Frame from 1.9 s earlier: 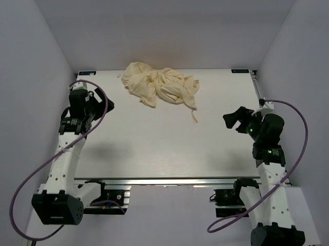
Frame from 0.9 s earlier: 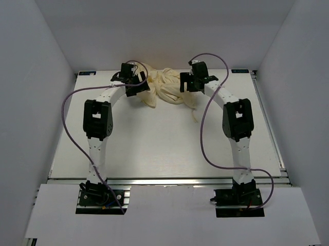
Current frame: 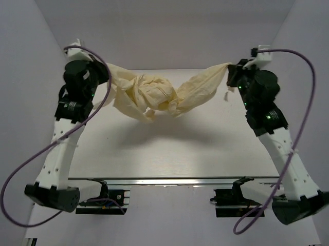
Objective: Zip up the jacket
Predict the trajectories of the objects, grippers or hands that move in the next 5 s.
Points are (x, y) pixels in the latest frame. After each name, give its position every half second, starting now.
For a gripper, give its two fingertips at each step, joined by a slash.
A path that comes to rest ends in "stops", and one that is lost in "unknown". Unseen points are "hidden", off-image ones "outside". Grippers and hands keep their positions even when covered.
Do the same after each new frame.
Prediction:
pale yellow jacket: (158, 92) (156, 96) (167, 131) (168, 133) (168, 133) (168, 131) (177, 122) (184, 119) (187, 123) (179, 126) (174, 122)
robot's left gripper: (107, 65)/(107, 65) (64, 58)/(64, 58) (109, 104)/(124, 97) (128, 129)/(143, 124) (148, 161)/(164, 164) (159, 152)/(159, 152) (166, 116)/(166, 116) (146, 86)/(146, 86) (144, 75)/(144, 75) (139, 88)/(154, 86) (136, 94)/(152, 91)
robot's right gripper: (229, 65)/(229, 65) (286, 56)/(286, 56) (240, 91)/(252, 93) (210, 117)/(225, 118) (189, 144)/(203, 140) (194, 130)/(194, 130) (204, 95)/(204, 95) (282, 66)/(282, 66) (266, 48)/(266, 48) (218, 73)/(218, 73) (202, 89)/(216, 91)

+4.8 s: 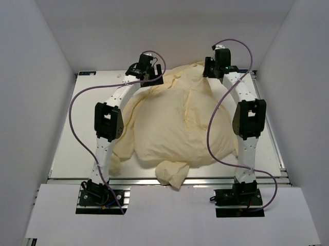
pale yellow jacket: (174, 122) (173, 122) (173, 122) (176, 113) (176, 112) (176, 112) (176, 112) (174, 112) (167, 113) (160, 115) (159, 115)
robot's left gripper: (146, 85)/(160, 83) (131, 116)/(146, 112) (138, 130)/(151, 125) (146, 104)/(159, 100) (139, 108)/(153, 104) (131, 125)/(145, 119) (129, 126)/(143, 120) (128, 125)/(142, 119) (117, 123)/(132, 114) (100, 129)/(115, 117) (122, 136)/(136, 128)
robot's right gripper: (203, 73)/(210, 74) (206, 109)/(220, 111) (204, 130)/(218, 133) (200, 112)/(213, 116) (218, 101)/(232, 106) (243, 124)/(255, 134) (241, 134)/(250, 140) (246, 130)/(246, 130) (182, 110)/(182, 110) (133, 147)/(136, 146) (161, 159)/(174, 155)

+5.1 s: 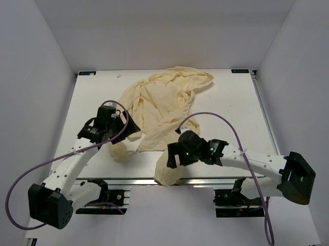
pale yellow jacket: (159, 115) (159, 115) (162, 114) (168, 111) (171, 113) (171, 113) (171, 113) (175, 109) stops
robot's left gripper: (126, 137)/(140, 129) (142, 143)/(157, 138) (146, 144)/(160, 138) (146, 145)/(161, 139) (147, 152)/(162, 150) (138, 135)/(154, 131) (120, 135)/(135, 129) (104, 118)/(118, 111) (95, 125)/(109, 115) (103, 155)/(118, 145) (107, 131)/(107, 131)
robot's right gripper: (167, 165)/(181, 161) (174, 168)/(179, 167) (199, 164)/(199, 164) (251, 129)/(251, 129) (245, 106)/(260, 111) (188, 136)/(201, 136) (183, 142)/(196, 145) (205, 127)/(219, 132) (209, 127)/(223, 131) (210, 130)/(224, 134) (218, 115)/(234, 118)

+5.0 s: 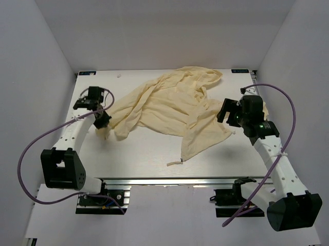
robot's left gripper: (105, 126)/(105, 126) (76, 108)/(88, 98) (115, 120)/(131, 113) (118, 136)/(131, 133) (125, 132)/(125, 132) (156, 123)/(156, 123) (121, 149)/(130, 145) (120, 148)/(138, 144) (130, 138)/(147, 140) (154, 127)/(154, 127) (168, 119)/(168, 119)
robot's right gripper: (218, 115)/(234, 119) (217, 119)/(233, 122) (213, 126)/(229, 128) (213, 127)/(228, 130) (213, 127)/(228, 130) (211, 126)/(226, 128) (210, 128)/(225, 130) (209, 129)/(223, 130) (203, 131)/(217, 131) stops

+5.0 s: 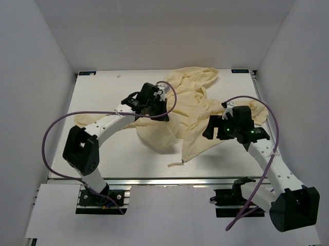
robot's left gripper: (168, 119)/(168, 119) (162, 117)/(162, 117) (161, 107)/(161, 107) (156, 109)/(156, 109) (154, 114)/(156, 114) (145, 130)/(159, 130) (159, 160)/(174, 165) (161, 156)/(176, 159) (158, 155)/(158, 155) (154, 148)/(154, 148) (146, 148)/(146, 148)
robot's right gripper: (203, 134)/(216, 134) (187, 142)/(199, 139) (160, 141)/(172, 139) (155, 127)/(163, 126) (160, 146)/(162, 145) (173, 160)/(184, 156) (190, 144)/(205, 144) (204, 145)/(219, 148) (200, 148)/(215, 150) (174, 151)/(186, 149) (156, 151)/(169, 149)

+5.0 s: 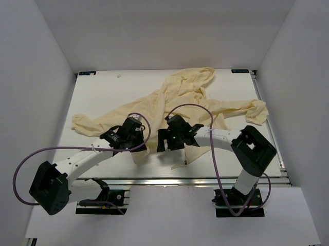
robot's left gripper: (146, 148)/(146, 148) (143, 148)/(143, 148) (138, 148)/(138, 148) (136, 150)/(136, 150) (129, 155)/(133, 155) (149, 145)/(163, 145) (158, 132)/(172, 130) (156, 115)/(168, 112) (150, 117)/(163, 115) (143, 134)/(157, 131) (141, 137)/(155, 134)
robot's right gripper: (157, 150)/(169, 149) (149, 143)/(159, 142) (154, 138)/(154, 138) (174, 145)/(174, 145) (180, 144)/(192, 142) (196, 140)/(211, 140) (199, 138)/(213, 140) (208, 127)/(220, 132) (201, 130)/(215, 131) (193, 153)/(207, 148) (193, 152)/(205, 147)

